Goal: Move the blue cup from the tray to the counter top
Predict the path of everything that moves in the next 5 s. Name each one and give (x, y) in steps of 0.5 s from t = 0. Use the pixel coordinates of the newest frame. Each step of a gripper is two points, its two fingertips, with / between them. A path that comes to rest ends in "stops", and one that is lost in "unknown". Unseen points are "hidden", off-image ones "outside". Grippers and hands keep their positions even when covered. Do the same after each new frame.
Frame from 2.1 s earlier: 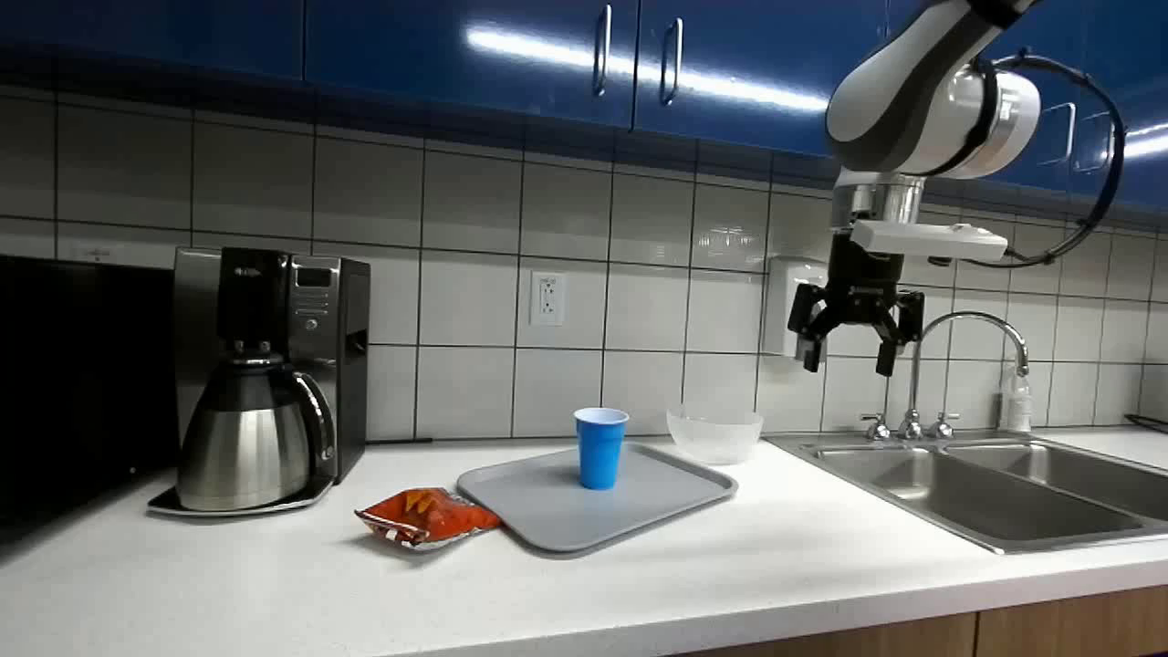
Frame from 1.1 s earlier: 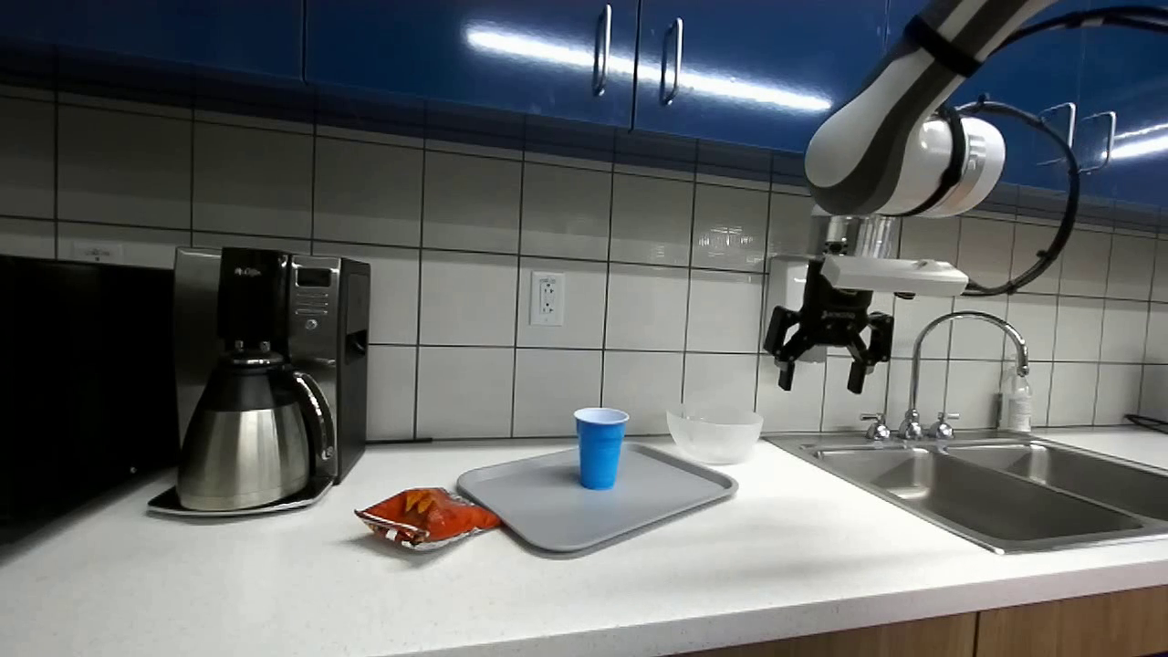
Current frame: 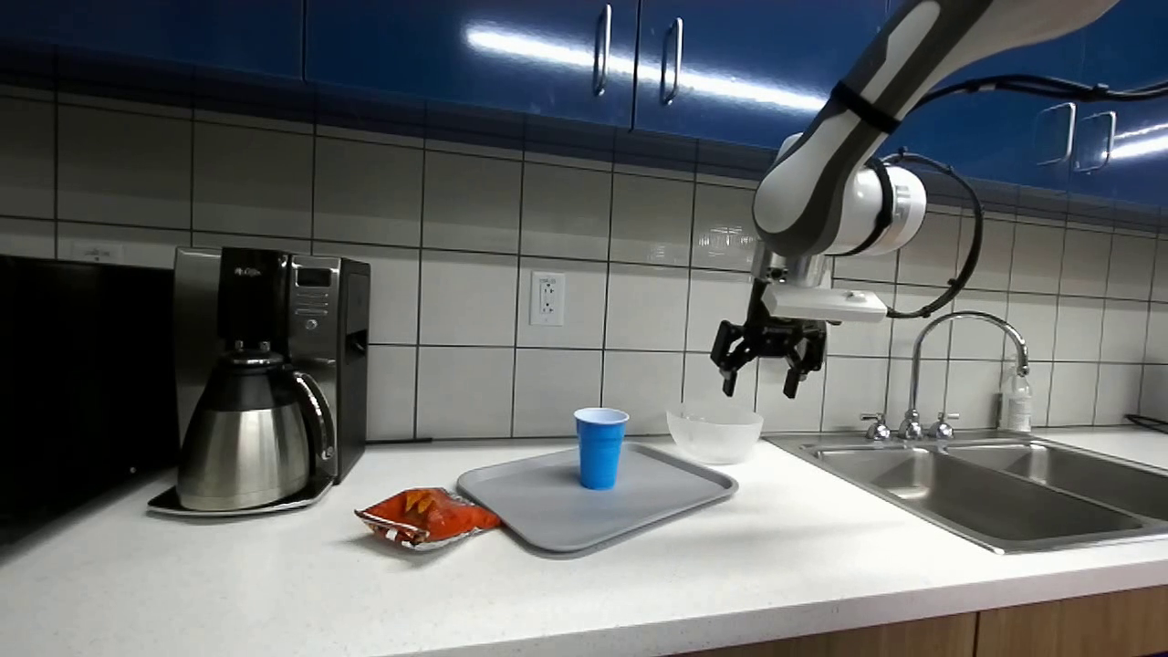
gripper: (785, 394)/(730, 395) (751, 391)/(698, 390) (719, 395)/(666, 394) (686, 399)/(634, 397) (660, 413)/(609, 412) (648, 409)/(598, 408) (657, 427)/(607, 427) (656, 443)/(615, 443) (641, 446)/(630, 446) (633, 441)/(631, 441) (632, 420)/(630, 420)

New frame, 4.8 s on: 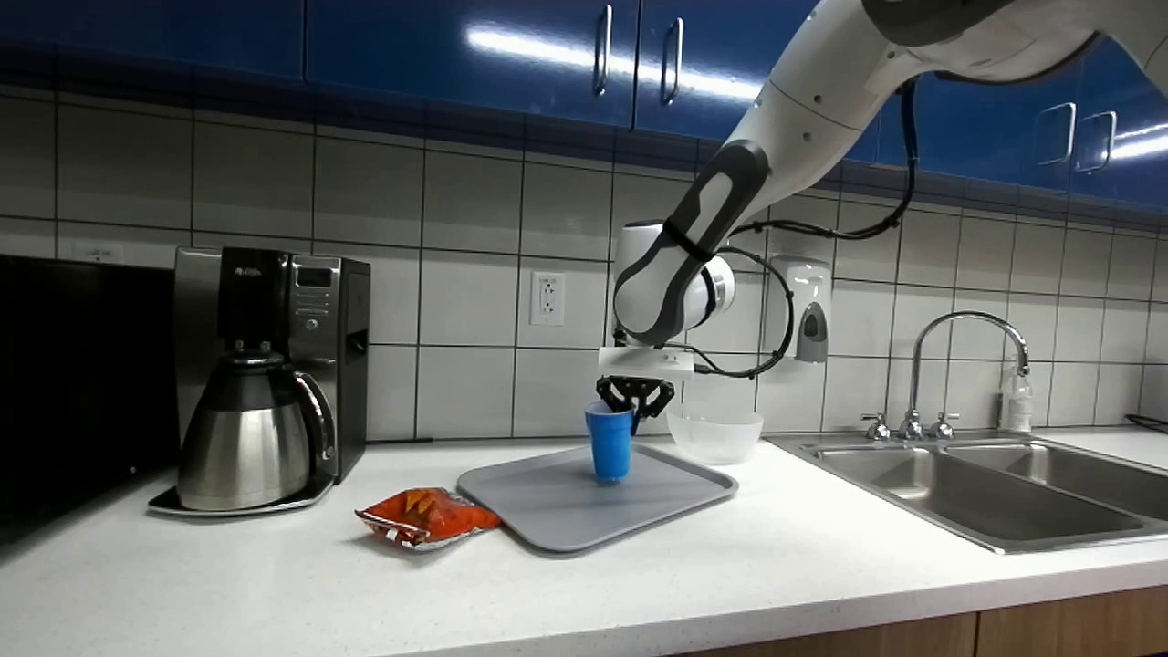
blue plastic cup: (610, 440) (613, 414) (631, 407) (657, 409) (691, 423) (720, 448) (740, 467) (756, 484) (759, 487) stops
gripper: (633, 432)/(630, 432) (635, 408)/(632, 408) (654, 401)/(652, 401) (681, 401)/(678, 401) (715, 413)/(712, 413) (745, 437)/(742, 437) (772, 462)/(768, 462) (786, 475)/(782, 475) (787, 477)/(784, 477) (801, 477)/(771, 477) (814, 464)/(752, 463)

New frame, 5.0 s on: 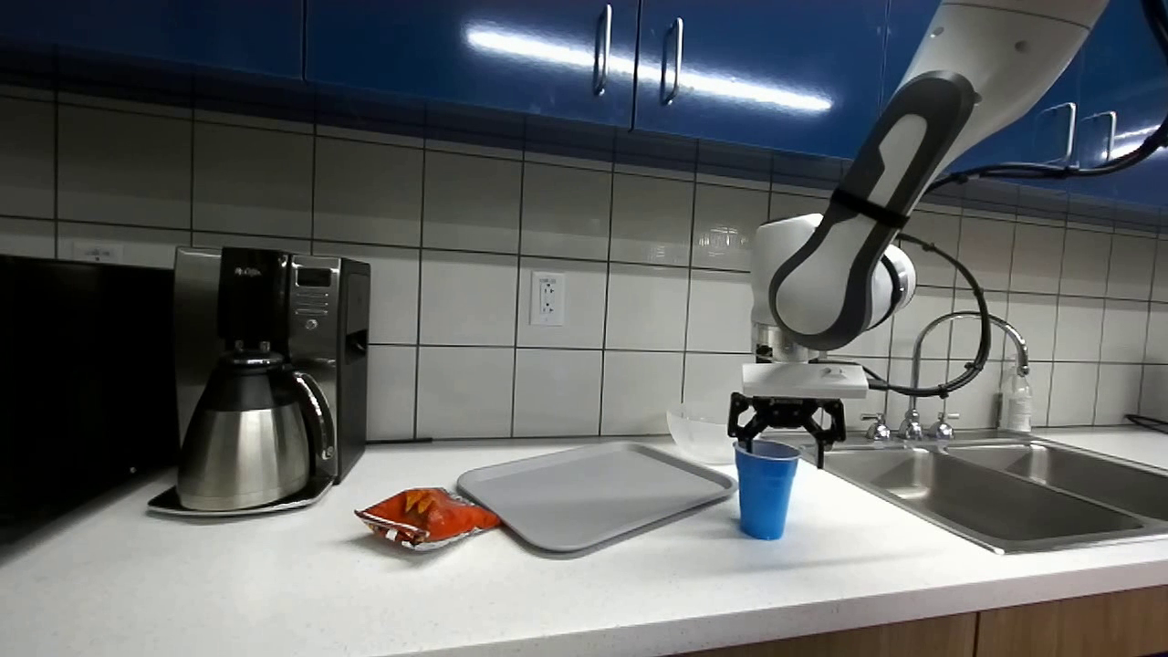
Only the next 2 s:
gripper: (814, 464)/(752, 463) (813, 443)/(750, 442) (809, 421)/(745, 419) (797, 405)/(733, 403) (794, 404)/(729, 402)

